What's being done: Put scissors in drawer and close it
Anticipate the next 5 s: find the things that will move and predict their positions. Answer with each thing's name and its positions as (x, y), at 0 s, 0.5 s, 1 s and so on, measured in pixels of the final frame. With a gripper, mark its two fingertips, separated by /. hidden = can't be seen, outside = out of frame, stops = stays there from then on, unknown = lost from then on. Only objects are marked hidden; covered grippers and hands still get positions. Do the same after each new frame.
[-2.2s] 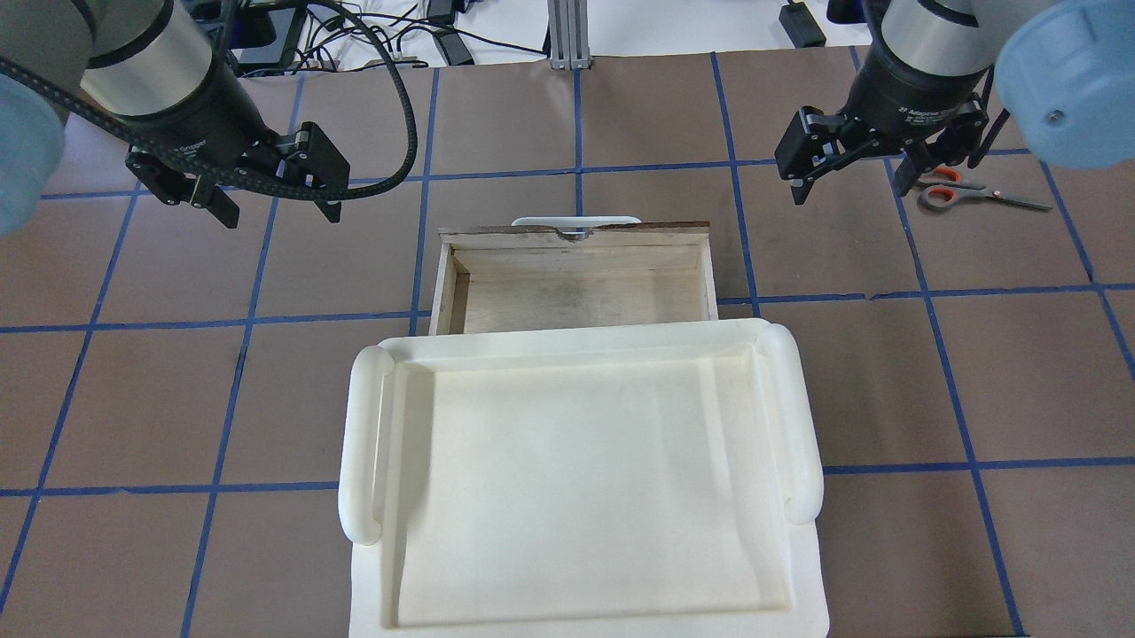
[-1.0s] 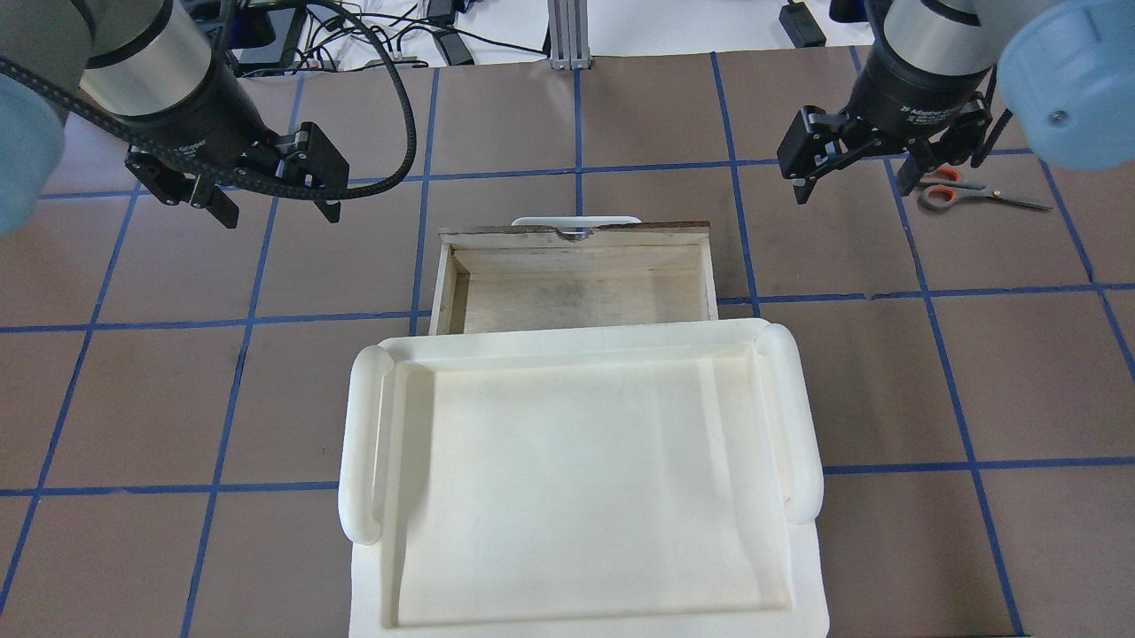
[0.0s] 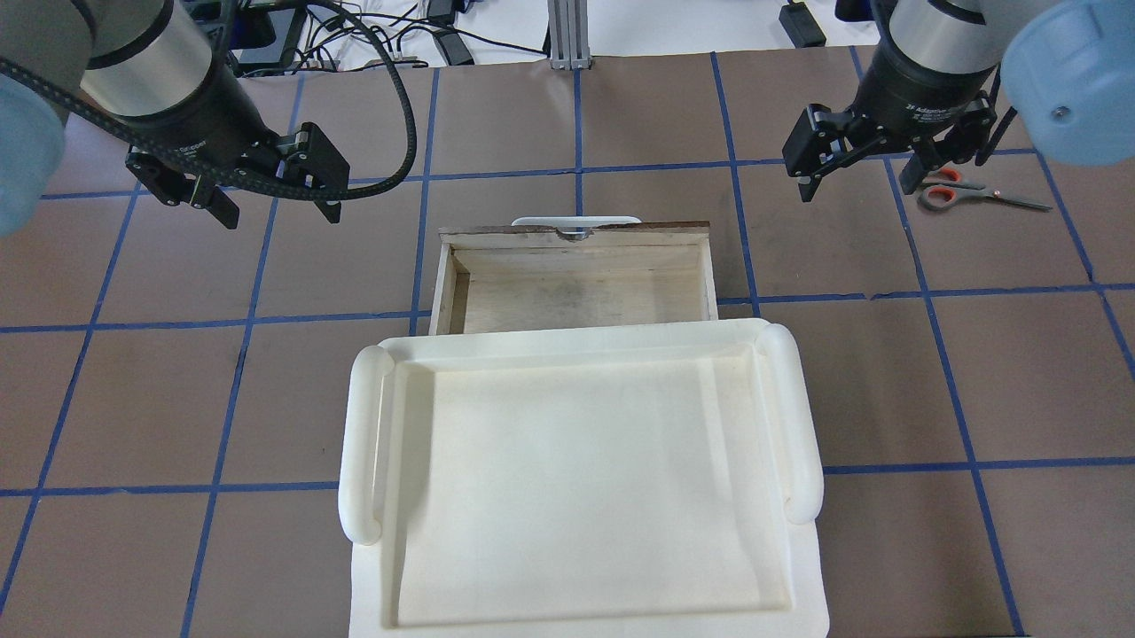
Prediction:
robot's right gripper: (809, 193)/(902, 187) (863, 187)/(956, 167) (969, 180)/(1038, 138) (1039, 208)/(1076, 159) (1063, 219)/(1087, 169) (1044, 216)/(1055, 162) (1023, 216)/(1028, 162) (1025, 199)/(1021, 144) (1004, 195)/(997, 144) (995, 205)/(987, 156) (993, 212)/(986, 166)

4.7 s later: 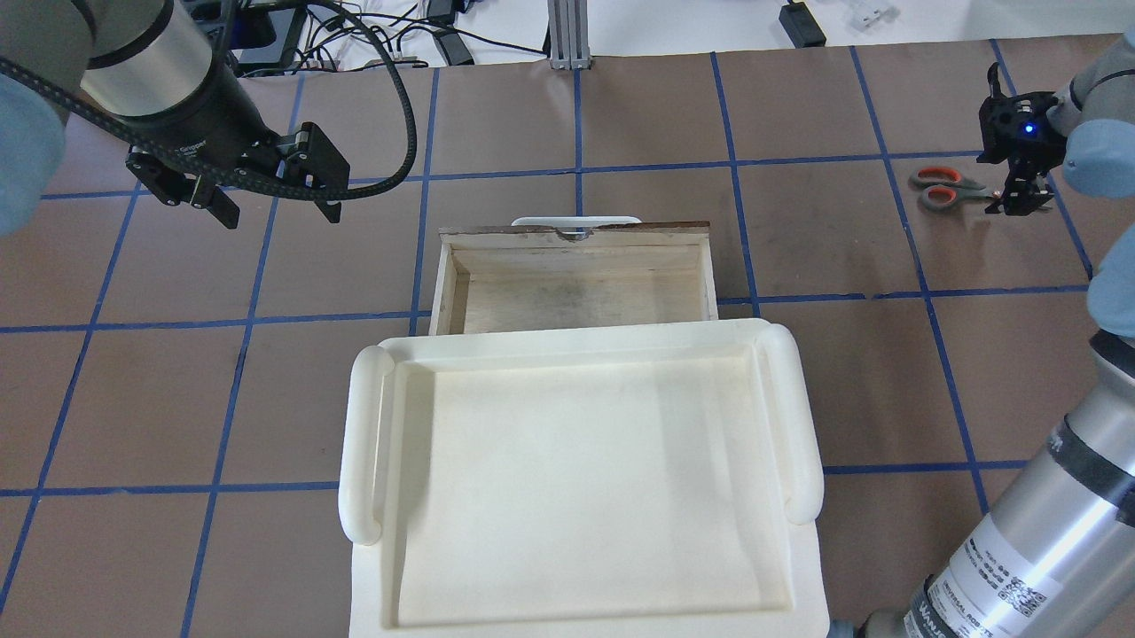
orange-handled scissors: (974, 191) (974, 191) (973, 191) (968, 183) (963, 176) (956, 167) (897, 146) (805, 157) (722, 205) (640, 253) (595, 282)
robot's right gripper: (995, 207)/(987, 160) (992, 213)/(985, 167) (990, 219)/(984, 177) (987, 217)/(984, 191) (986, 206)/(984, 189) (969, 178)/(965, 159) (920, 161)/(917, 141) (809, 172)/(810, 152) (700, 212)/(701, 191) (641, 273)/(640, 252) (612, 295)/(611, 274)

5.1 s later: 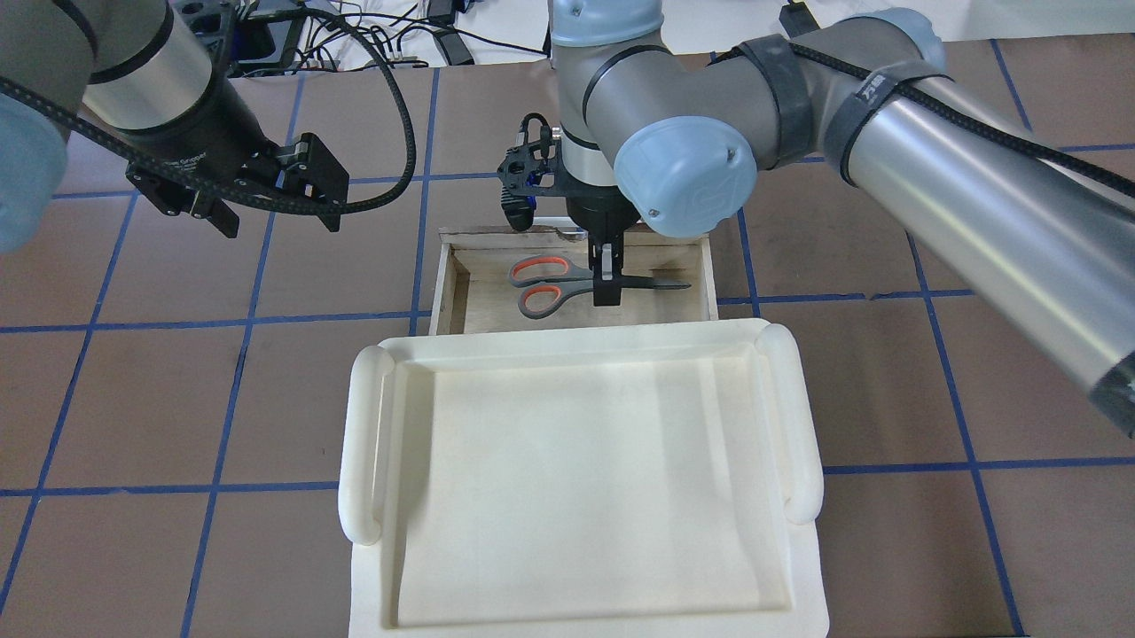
orange-handled scissors: (591, 285) (578, 298) (575, 305) stops
robot's left gripper: (240, 230)/(334, 224) (240, 230)/(333, 224) (240, 230)/(333, 224) (239, 231)/(333, 225) (237, 230)/(332, 222) (237, 227)/(331, 219) (238, 226)/(332, 218) (242, 226)/(335, 216) (270, 173)/(359, 161) (356, 141)/(433, 128) (414, 162)/(483, 149)
robot's right gripper: (607, 298)/(607, 277) (592, 313)/(593, 293) (584, 318)/(588, 281) (632, 245)/(655, 185) (715, 169)/(765, 120) (768, 156)/(838, 127) (778, 172)/(865, 169) (783, 187)/(877, 192) (771, 195)/(866, 197) (792, 195)/(889, 191) (783, 201)/(879, 196)

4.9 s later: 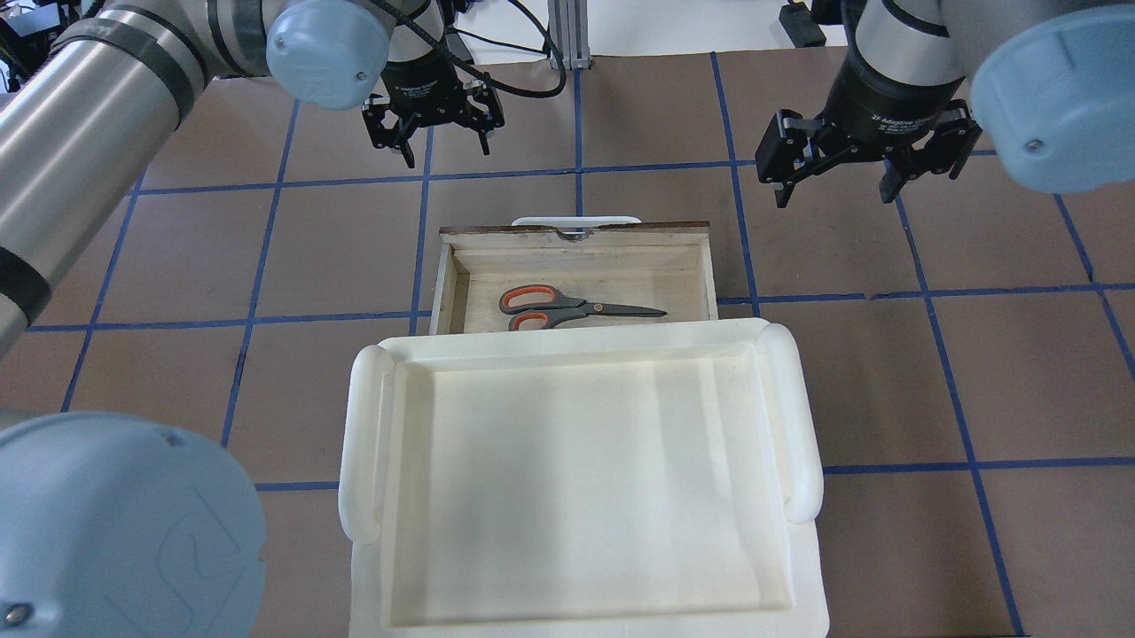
orange-handled scissors: (575, 310) (575, 310) (575, 310) (575, 310) (575, 310) (574, 313) (570, 329) (567, 339) hidden hidden hidden
wooden drawer with white handle: (575, 287) (575, 287) (575, 287) (575, 287) (575, 287) (574, 290) (571, 306) (570, 325) (572, 348) (573, 371) (575, 385)
robot's left gripper: (412, 160)/(481, 147) (447, 175)/(514, 160) (472, 193)/(537, 179) (475, 211)/(539, 197) (478, 223)/(542, 209) (478, 232)/(543, 218) (470, 246)/(537, 231) (462, 267)/(531, 253) (463, 291)/(533, 276) (476, 306)/(548, 291) (471, 334)/(545, 321)

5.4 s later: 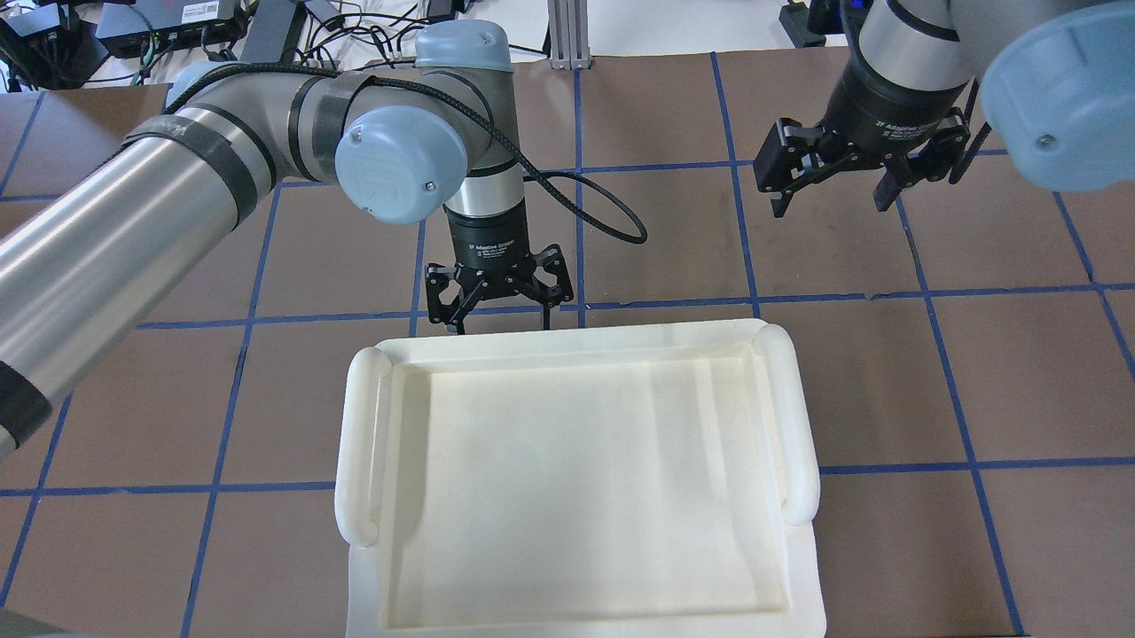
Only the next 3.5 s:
robot's left gripper: (468, 344)/(542, 331) (471, 352)/(546, 337) (471, 358)/(546, 342) (469, 355)/(544, 338) (448, 300)/(525, 282) (372, 239)/(456, 227) (316, 214)/(410, 200) (293, 190)/(387, 178)

